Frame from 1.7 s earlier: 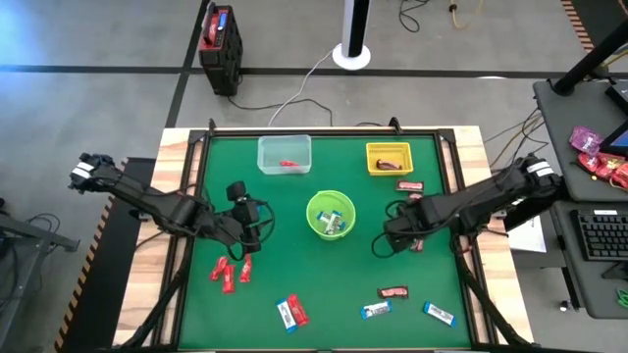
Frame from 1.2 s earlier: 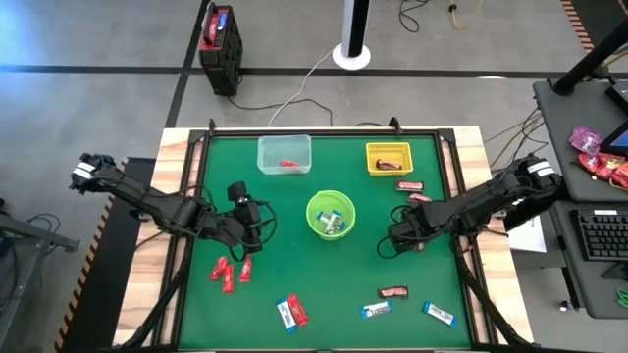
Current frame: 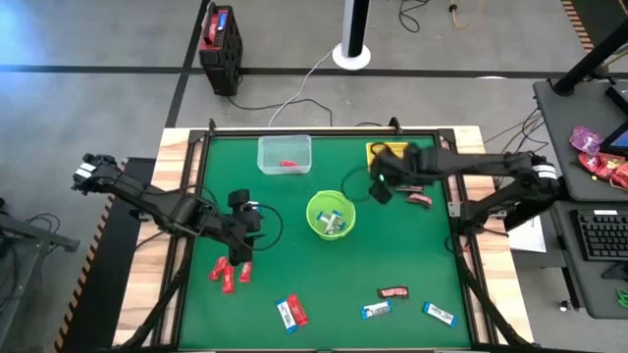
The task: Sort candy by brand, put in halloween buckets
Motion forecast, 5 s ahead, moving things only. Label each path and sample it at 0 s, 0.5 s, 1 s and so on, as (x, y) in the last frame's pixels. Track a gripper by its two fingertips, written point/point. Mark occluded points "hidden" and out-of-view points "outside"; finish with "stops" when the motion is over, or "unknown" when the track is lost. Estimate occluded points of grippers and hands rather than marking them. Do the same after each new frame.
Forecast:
blue and white candy bar: (254, 208) hidden hidden hidden hidden hidden hidden hidden (305, 215) (308, 216) (312, 217)
robot's left gripper: (263, 219)/(264, 234) (255, 215)/(254, 228) (252, 210)/(250, 222) (249, 199)/(249, 211) (248, 199)/(248, 210) (252, 202)/(252, 208) (260, 216)/(260, 216) (281, 214)/(281, 214) (305, 219)/(305, 219) (312, 225)/(312, 225) (312, 227)/(312, 227)
robot's right gripper: (386, 172)/(386, 172) (390, 155)/(390, 155) (389, 154)/(392, 146) (376, 158)/(382, 150) (370, 164)/(376, 155) (370, 165)/(376, 155) (369, 167)/(375, 157) (336, 201)/(336, 189) (315, 218)/(314, 207) (315, 228)/(312, 214) (314, 226)/(314, 222)

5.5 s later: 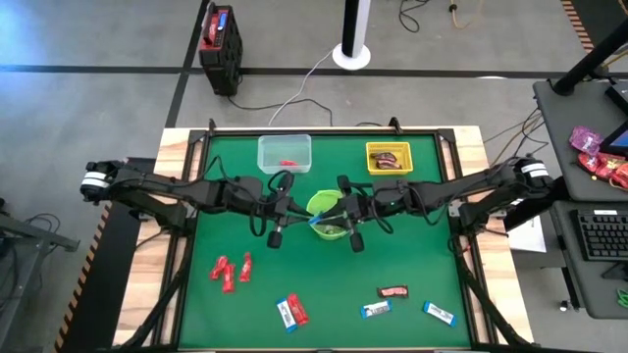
red candy bar: (245, 268) (245, 268) (245, 268) (245, 268) (245, 268) (242, 266) (241, 262) hidden hidden hidden (264, 187)
robot's left gripper: (313, 218)/(312, 219) (297, 207)/(297, 216) (254, 233)/(257, 241) (247, 251)/(253, 257) (245, 256)/(251, 263) (250, 259)/(250, 259) (261, 252)/(261, 252) (262, 259)/(262, 268) (264, 258)/(265, 267) (267, 259)/(267, 259) (265, 187)/(265, 187)
robot's right gripper: (317, 220)/(317, 219) (331, 205)/(331, 203) (329, 210)/(330, 204) stops

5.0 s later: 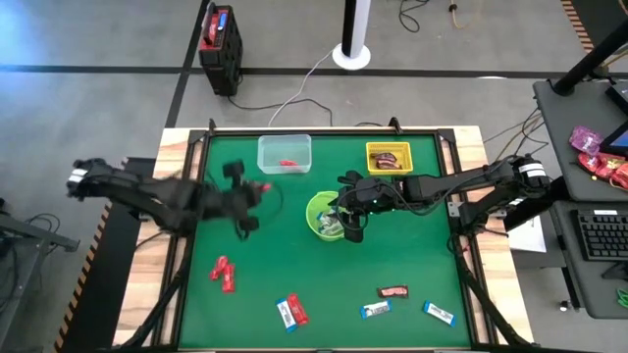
red candy bar: (264, 187) (276, 148) (283, 152) (288, 155) (294, 157) stops
blue and white candy bar: (376, 309) (376, 309) (376, 309) (376, 309) (376, 309) (376, 309) hidden hidden hidden (341, 264) (328, 214)
robot's left gripper: (265, 187)/(265, 187) (278, 146)/(278, 146) (281, 147)/(284, 153) (285, 157)/(288, 166) (278, 221)/(279, 233) (270, 236)/(271, 248) (271, 229)/(272, 241) (272, 223)/(274, 235) stops
robot's right gripper: (328, 214)/(328, 205) (328, 214)/(329, 205) (330, 215)/(330, 206) (344, 228)/(344, 219) (362, 278)/(360, 267) (375, 318)/(372, 301) (378, 319)/(377, 303) (378, 314)/(377, 307) (371, 305)/(371, 305) (352, 279)/(352, 279) (331, 204)/(331, 204)

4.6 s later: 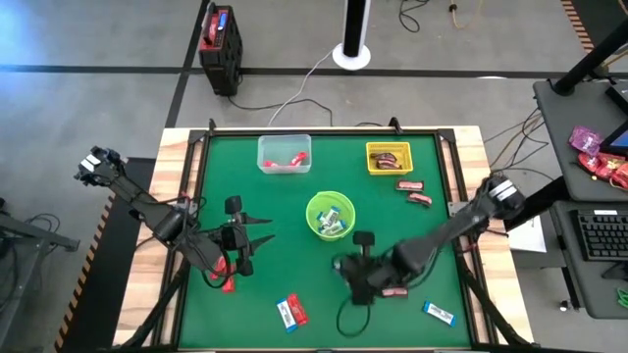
blue and white candy bar: (341, 264) (325, 202) (327, 218) stops
brown candy bar: (392, 292) (392, 292) (392, 292) (392, 292) hidden hidden hidden hidden (384, 151) hidden hidden
robot's left gripper: (272, 222)/(274, 234) (272, 223)/(274, 235) (271, 224)/(273, 236) (270, 244)/(271, 255) (270, 241)/(271, 253) (270, 239)/(271, 250) (270, 237)/(272, 249) stops
robot's right gripper: (345, 268)/(345, 267) (329, 204)/(330, 203) (332, 205)/(334, 196) (367, 231)/(371, 222) (394, 279)/(394, 268) (396, 300)/(396, 286) (397, 298)/(396, 293) (388, 242)/(390, 237) (387, 162)/(390, 159) (389, 161)/(393, 157) (389, 157)/(396, 151)

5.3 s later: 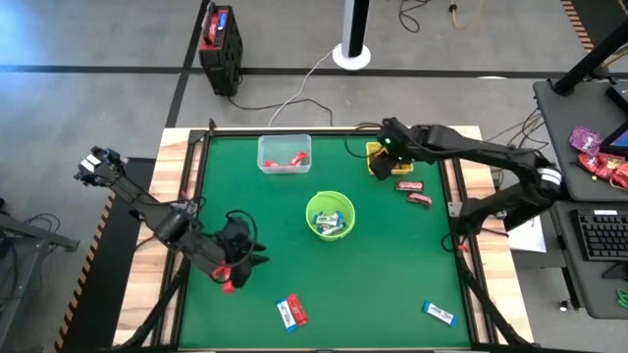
red candy bar: (228, 278) hidden hidden hidden hidden hidden (266, 199) (283, 150) hidden hidden hidden
robot's left gripper: (266, 251)/(268, 260) (240, 290)/(246, 294) (228, 273)/(235, 277) (226, 274)/(233, 277) (228, 274)/(230, 275) (249, 273)/(249, 274) (265, 207)/(265, 207) (282, 154)/(282, 154) (280, 148)/(281, 151) (278, 146)/(282, 153) (283, 187)/(285, 195)
robot's right gripper: (382, 157)/(389, 151) (363, 179)/(369, 171) (362, 182)/(367, 173) (362, 183)/(367, 173) (362, 183)/(367, 173) (363, 183)/(368, 174) (363, 183)/(368, 174) (362, 183)/(367, 173) (362, 183)/(368, 173) (371, 212)/(376, 203) (407, 283)/(410, 272)

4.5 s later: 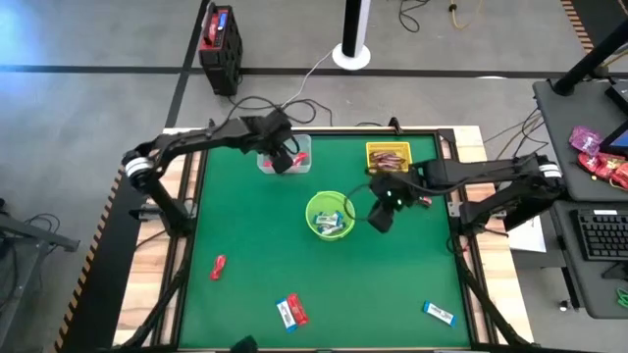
blue and white candy bar: (440, 314) (440, 314) (440, 314) (440, 314) (440, 314) (440, 314) (419, 294) (367, 245) (326, 205) (325, 214) (325, 214)
robot's left gripper: (278, 146)/(282, 153) (283, 187)/(285, 195) (279, 218)/(281, 228) (285, 219)/(287, 230) (286, 218)/(288, 228) (286, 217)/(288, 228) (286, 217)/(288, 228) (287, 234)/(287, 245) (278, 254)/(278, 264) (289, 267)/(288, 276) (299, 296)/(296, 306)
robot's right gripper: (371, 212)/(376, 203) (407, 283)/(410, 272) (431, 321)/(435, 310) (439, 323)/(444, 312) (436, 321)/(443, 304) (437, 320)/(438, 314) (420, 314)/(421, 313) (337, 239)/(338, 238) (322, 208)/(324, 203) (322, 209)/(326, 200) (323, 216)/(326, 206)

